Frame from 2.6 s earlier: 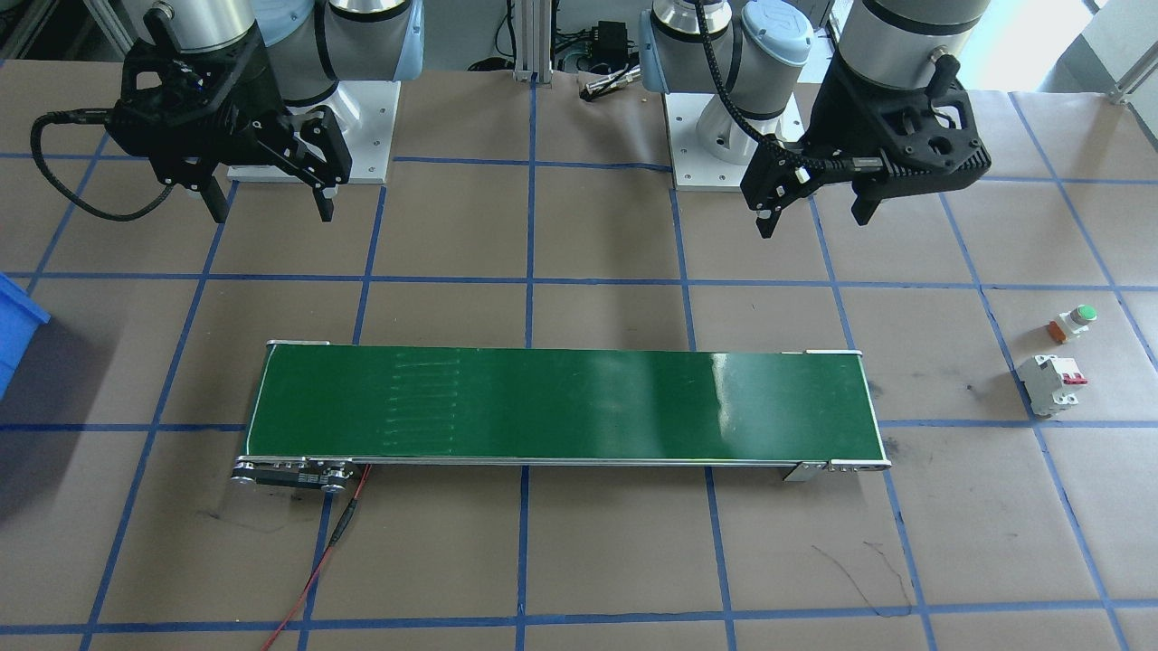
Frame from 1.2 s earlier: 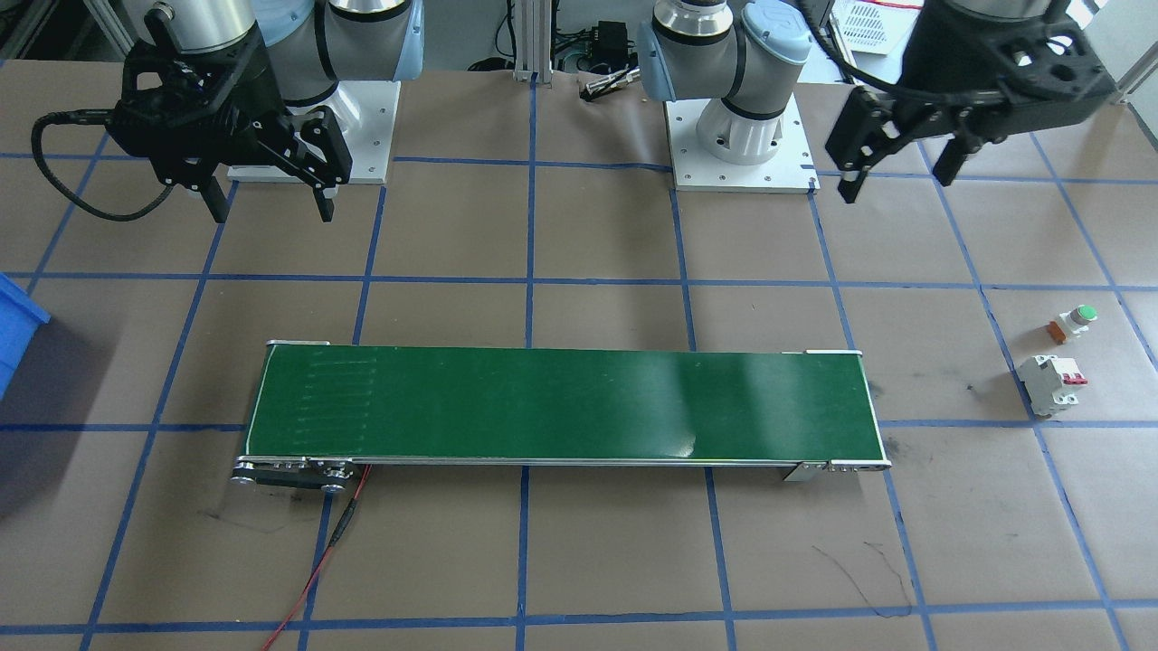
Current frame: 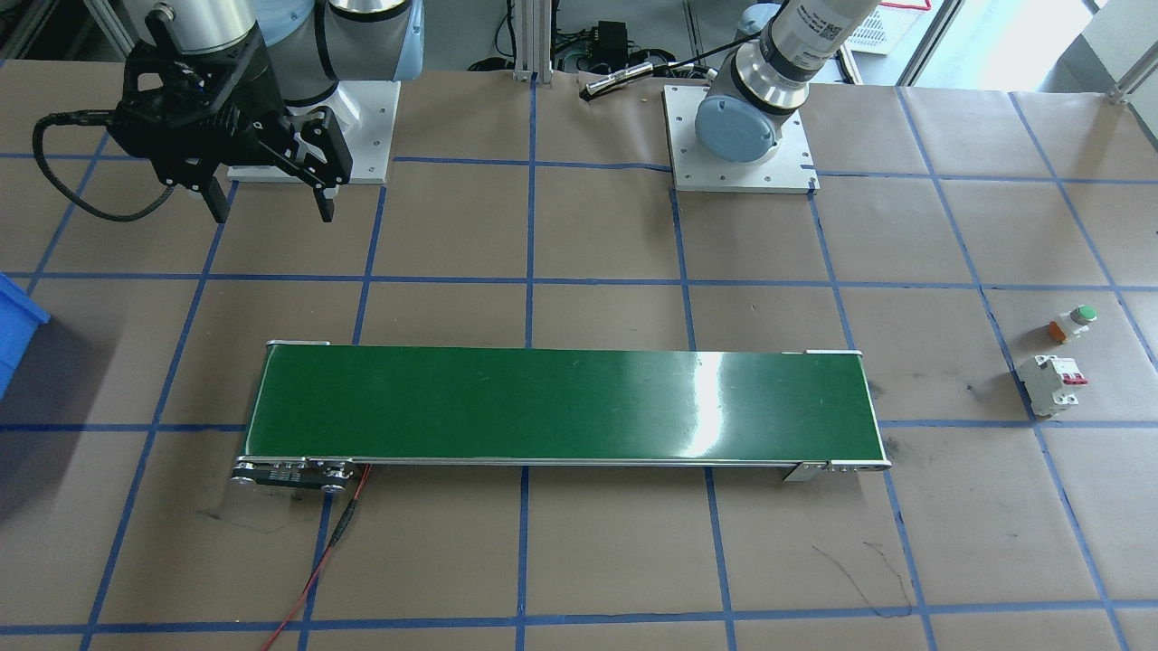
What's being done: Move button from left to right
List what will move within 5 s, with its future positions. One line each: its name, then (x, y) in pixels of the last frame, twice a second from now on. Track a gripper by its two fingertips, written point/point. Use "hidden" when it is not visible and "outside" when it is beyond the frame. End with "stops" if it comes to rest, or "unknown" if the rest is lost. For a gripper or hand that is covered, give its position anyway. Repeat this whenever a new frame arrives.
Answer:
green push button with white and orange body: (1071, 324) (1071, 324) (1071, 324) (1071, 324) (1071, 324) (1076, 316) (1083, 307) (1086, 300) (1048, 325) (985, 343) (904, 357)
right gripper: outside outside outside (1066, 324)/(1068, 333) (1052, 327)/(1057, 336) (1056, 318)/(1063, 328) (1064, 306)/(1073, 317) (1068, 297)/(1079, 309) (1030, 320)/(1043, 334) (968, 336)/(980, 352) (890, 348)/(899, 366)

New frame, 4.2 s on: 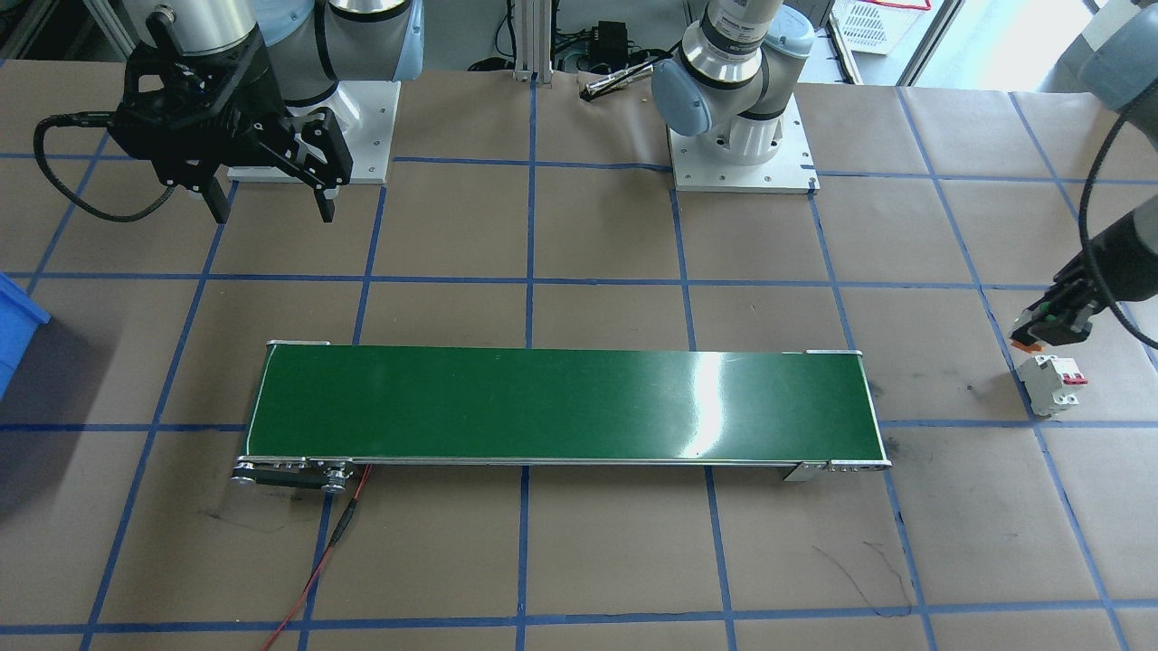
green push button with white and orange body: (1033, 335) (952, 348) (871, 362) (826, 371) (814, 375) (802, 379) (797, 383) (795, 387) (794, 389) (793, 392) (777, 392)
right gripper: (1015, 329)/(1028, 344) (937, 341)/(947, 358) (858, 353)/(867, 371) (816, 360)/(822, 380) (805, 364)/(810, 384) (795, 368)/(798, 388) (790, 372)/(794, 392) (788, 377)/(792, 397) (787, 381)/(791, 401) (785, 385)/(791, 404) (794, 368)/(792, 414)

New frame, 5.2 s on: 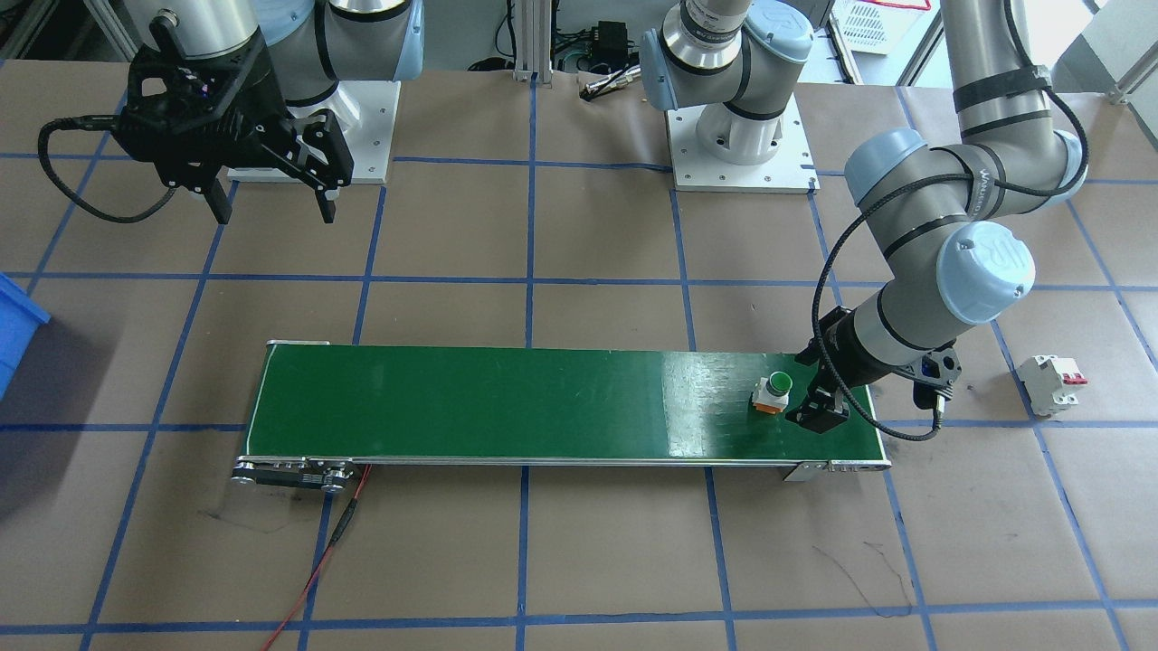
green push button with white and orange body: (771, 392) (734, 392) (698, 392) (659, 392) (615, 391) (574, 390) (536, 389) (499, 389) (466, 389) (424, 389) (364, 389)
left gripper: (224, 224)/(329, 222) (235, 249)/(335, 247) (246, 273)/(340, 272) (262, 304)/(347, 303) (294, 351)/(360, 352) (319, 368)/(374, 375) (339, 361)/(389, 376) (357, 356)/(402, 376) (371, 355)/(408, 376) (387, 364)/(412, 385) (370, 374)/(384, 395)
right gripper: (798, 360)/(793, 418) (821, 344)/(861, 364) (845, 328)/(930, 310) (847, 298)/(961, 258) (798, 232)/(898, 210) (769, 204)/(866, 192) (755, 206)/(859, 199) (742, 206)/(851, 204) (732, 201)/(840, 202) stops

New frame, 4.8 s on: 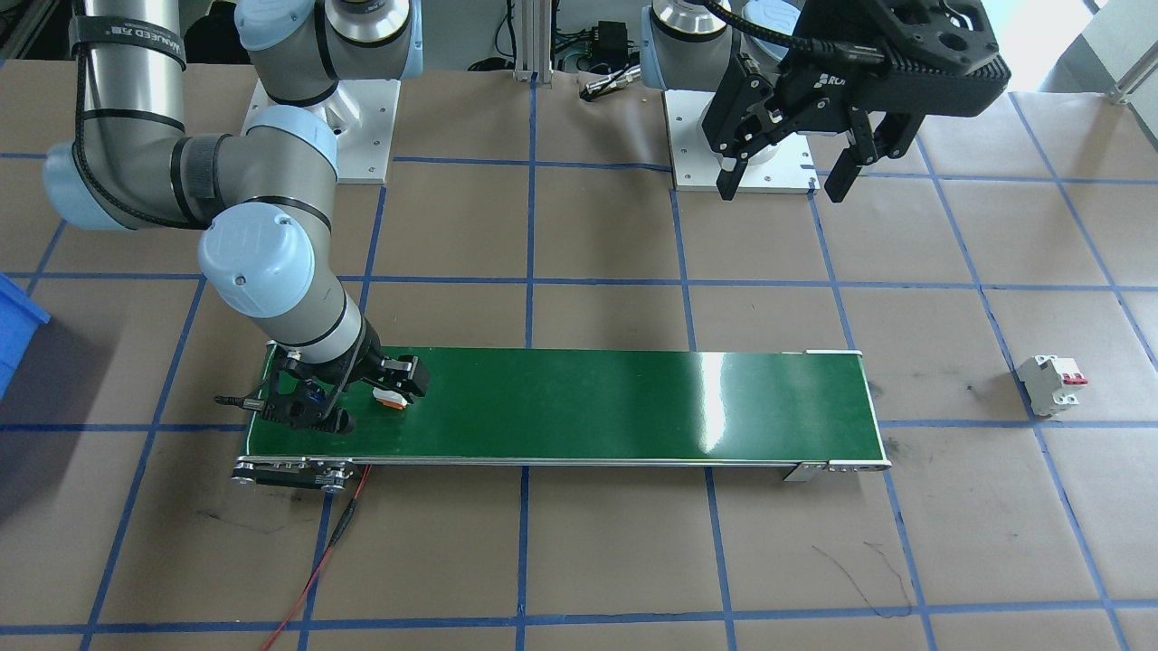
green push button with white and orange body: (393, 389) (314, 390) (235, 390) hidden hidden hidden hidden hidden hidden hidden hidden
left gripper: (398, 374)/(413, 394) (320, 374)/(333, 396) (243, 374)/(253, 397) outside outside outside outside outside outside outside (137, 184)/(252, 192)

